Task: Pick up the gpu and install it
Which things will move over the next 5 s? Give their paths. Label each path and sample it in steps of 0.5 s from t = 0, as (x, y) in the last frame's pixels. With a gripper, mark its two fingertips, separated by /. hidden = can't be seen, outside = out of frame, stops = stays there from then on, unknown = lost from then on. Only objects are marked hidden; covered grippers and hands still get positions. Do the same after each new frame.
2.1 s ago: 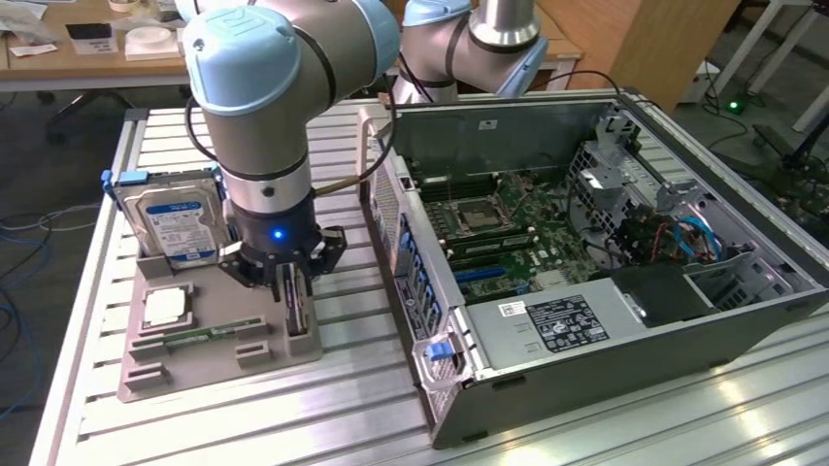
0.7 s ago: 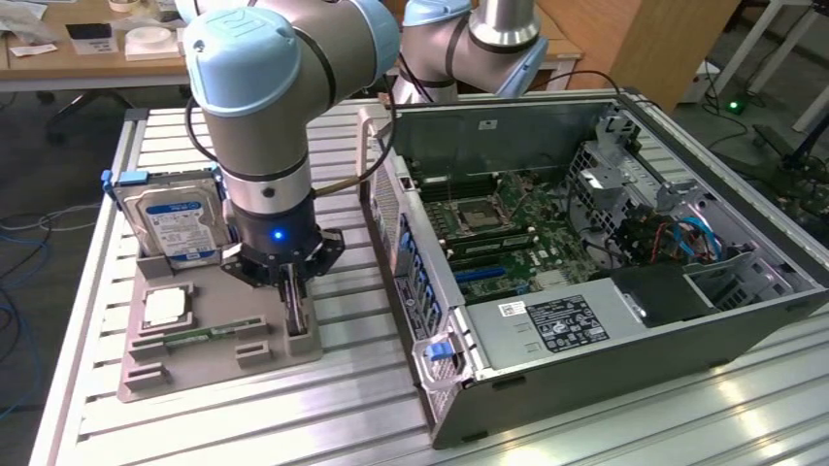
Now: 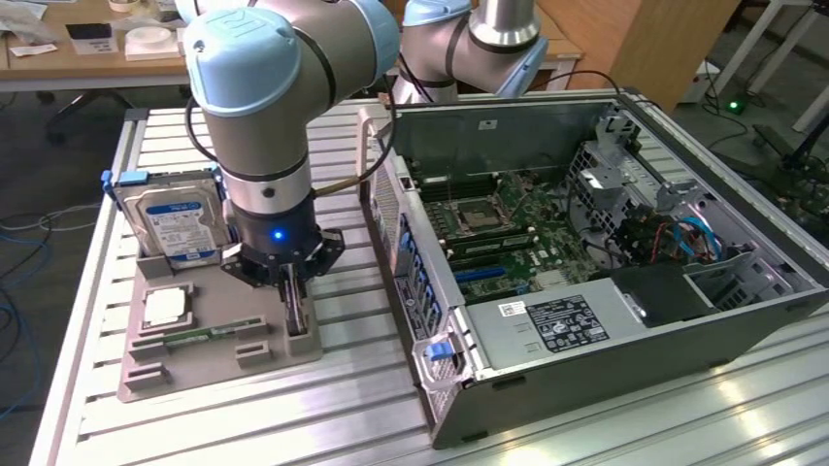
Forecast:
slim black graphics card: (293, 290) (293, 290) (292, 287) (290, 280) (288, 271) (284, 260) (281, 250) (279, 243) (277, 240) (276, 236) (275, 225)
gripper: (300, 293)/(285, 296) (300, 293)/(285, 296) (299, 289)/(284, 291) (297, 280)/(282, 282) (295, 270)/(279, 272) (293, 258)/(276, 260) (291, 248)/(274, 250) (290, 241)/(273, 243) (286, 240)/(268, 243) (285, 233)/(267, 235) (283, 223)/(265, 225)

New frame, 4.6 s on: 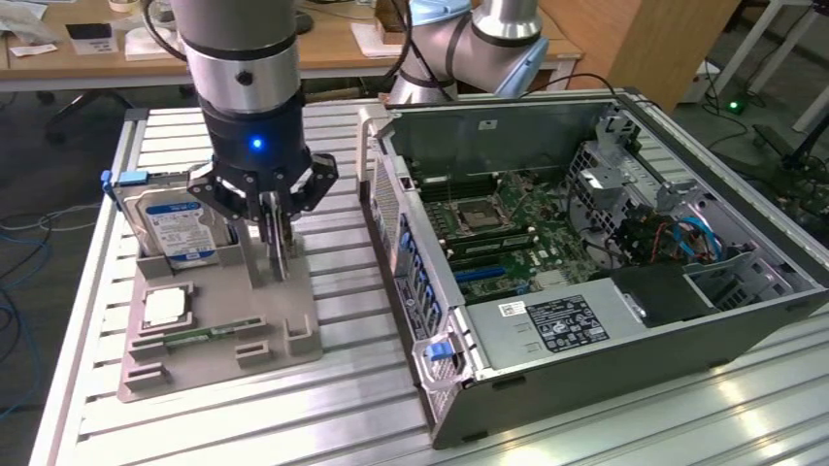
slim black graphics card: (276, 233) (274, 222) (272, 212) (269, 201) (267, 190) (265, 181) (263, 175) (267, 175) (271, 175) (275, 175) (280, 175)
gripper: (284, 231)/(266, 233) (283, 220)/(264, 222) (281, 209)/(262, 211) (279, 198)/(260, 200) (277, 188)/(258, 189) (275, 177)/(254, 179) (275, 177)/(254, 178) (275, 180)/(255, 182) (277, 180)/(256, 181) (282, 179)/(262, 181) (290, 178)/(270, 180)

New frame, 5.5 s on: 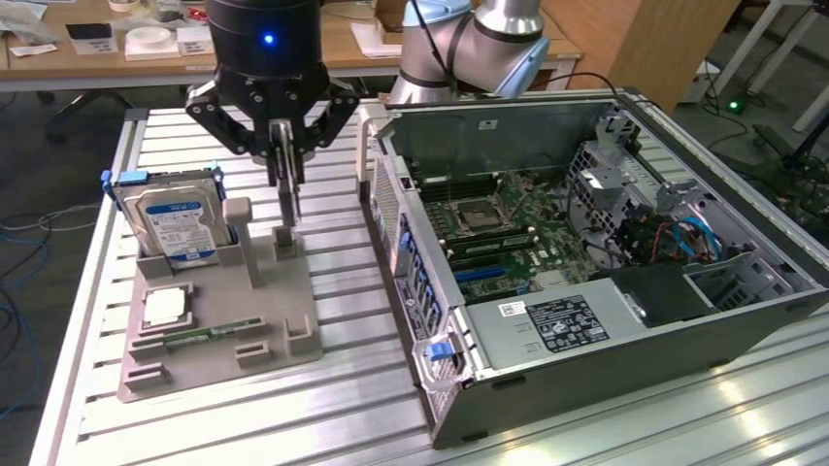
slim black graphics card: (288, 173) (295, 173) (302, 172) (310, 171) (317, 171) (325, 170) (332, 169) (337, 168) (340, 166) (346, 165) (356, 164)
gripper: (298, 178)/(278, 179) (305, 177)/(285, 179) (311, 176)/(292, 178) (318, 175)/(298, 177) (325, 175)/(306, 176) (332, 174)/(313, 175) (339, 173)/(320, 174) (343, 173)/(324, 174) (346, 172)/(327, 174) (348, 171)/(329, 172) (354, 170)/(336, 171)

